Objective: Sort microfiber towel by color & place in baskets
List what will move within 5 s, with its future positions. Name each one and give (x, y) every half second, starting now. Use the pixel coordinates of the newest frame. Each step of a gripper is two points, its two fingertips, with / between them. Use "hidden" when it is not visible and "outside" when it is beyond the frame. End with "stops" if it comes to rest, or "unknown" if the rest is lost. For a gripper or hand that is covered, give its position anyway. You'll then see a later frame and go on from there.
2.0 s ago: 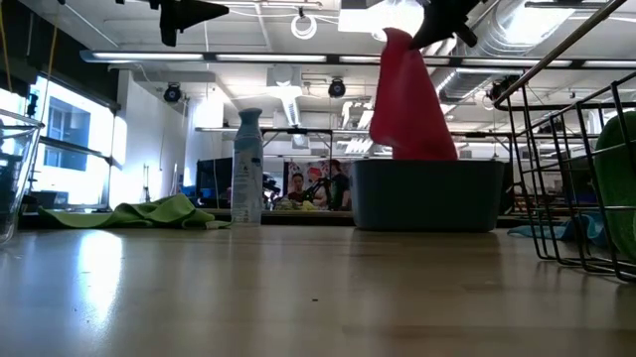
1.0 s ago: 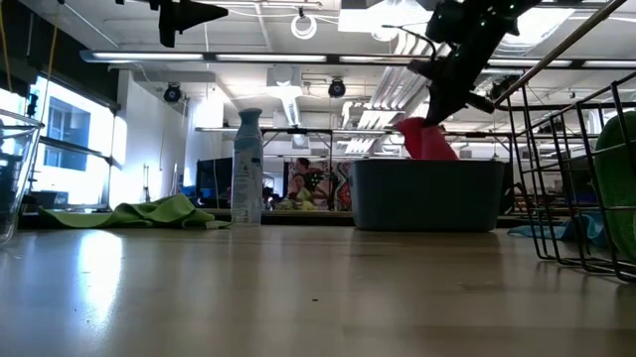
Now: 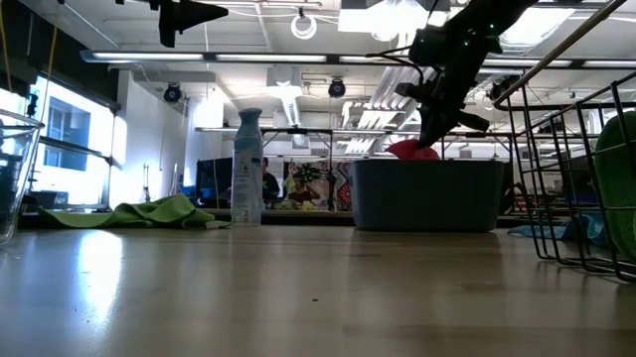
robot's right gripper: (422, 149)/(422, 149) (423, 149)/(423, 149) (430, 176)/(431, 176) (441, 188)/(441, 188) (427, 175)/(440, 180) (419, 158)/(436, 165) (461, 149)/(471, 150) (477, 146)/(477, 146) (473, 166)/(473, 166) (487, 168)/(487, 168) (465, 140)/(465, 140)

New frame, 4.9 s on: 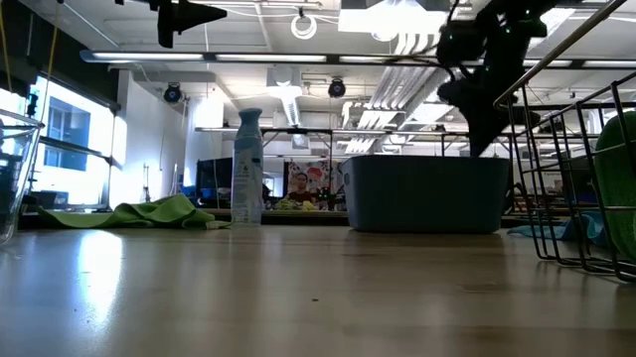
blue microfiber towel: (573, 230) (573, 230) (573, 230) (573, 230) (573, 230) (573, 230) (573, 230) (566, 232) (535, 226) (465, 188) (396, 149)
robot's left gripper: (228, 11)/outside (228, 11)/outside (228, 11)/outside (228, 11)/outside (228, 11)/outside (228, 11)/outside (228, 11)/outside (228, 11)/outside (228, 11)/outside (223, 2)/outside outside
robot's right gripper: (475, 156)/(475, 156) (445, 73)/(445, 73) (457, 41)/(457, 44) (541, 87)/(543, 111) (614, 158)/(601, 162) outside/(632, 197) (632, 226)/(632, 218) (593, 237)/(605, 236) (547, 236)/(567, 240) (574, 236)/(574, 236) (440, 116)/(440, 116)

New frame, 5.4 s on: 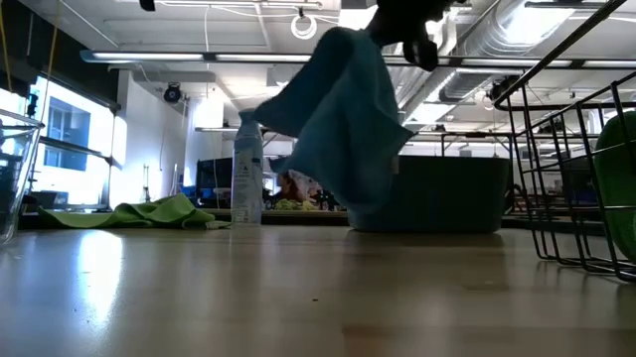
blue microfiber towel: (340, 118) (303, 60) (273, 12) (269, 5) (273, 1) (273, 0) (271, 0) (259, 2) (223, 25) (191, 28) (238, 10)
robot's right gripper: (363, 47)/(363, 47) outside outside outside outside outside outside outside outside outside/(398, 26) outside/(464, 26)

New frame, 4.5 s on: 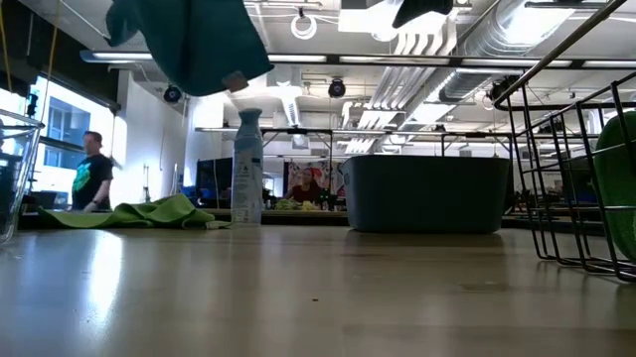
blue microfiber towel: (191, 28) (238, 10) hidden hidden hidden (14, 4) hidden hidden hidden hidden hidden
robot's right gripper: outside/(398, 26) outside/(464, 26) outside/(474, 35) outside/(478, 49) outside/(471, 49) outside/(465, 49) (471, 1)/(464, 50) (462, 8)/(460, 52) (450, 18)/(453, 60) stops

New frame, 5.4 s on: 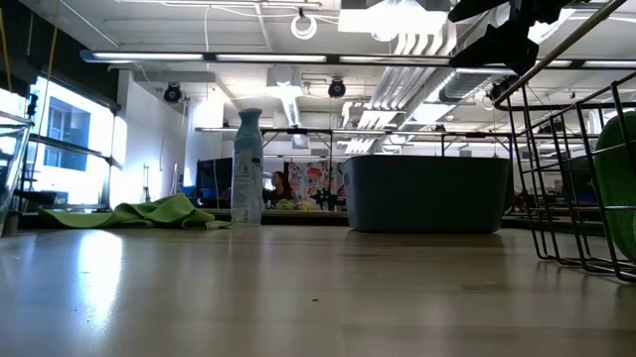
clear plastic bin: (5, 174) (3, 172) (2, 171) (2, 171) (2, 171) (2, 171) (2, 171) (2, 171) (1, 168) (1, 163) (0, 161)

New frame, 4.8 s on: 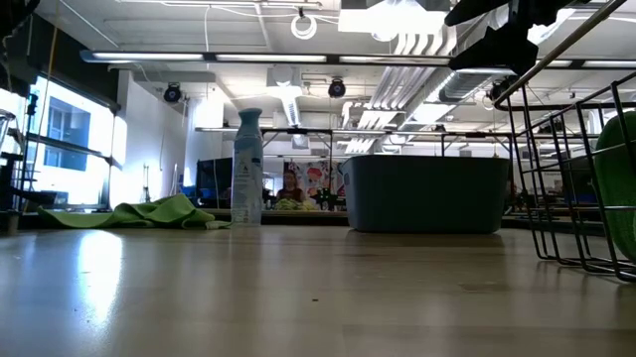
light green microfiber towel: (139, 215) (139, 215) (139, 215) (139, 215) (139, 215) (139, 215) (139, 215) (139, 215) (137, 215) (143, 205) (174, 177)
robot's left gripper: outside outside outside outside (221, 12)/outside (159, 144)/(176, 144) (147, 181)/(167, 183) (150, 202)/(173, 202) (144, 215)/(167, 218) (145, 221)/(147, 221) (181, 162)/(181, 162)
robot's right gripper: (446, 25)/(450, 65) (446, 25)/(450, 66) (446, 25)/(450, 66) (447, 24)/(451, 65) (448, 26)/(449, 65) (421, 60)/(434, 88) (408, 73)/(426, 96) (406, 75)/(424, 98) stops

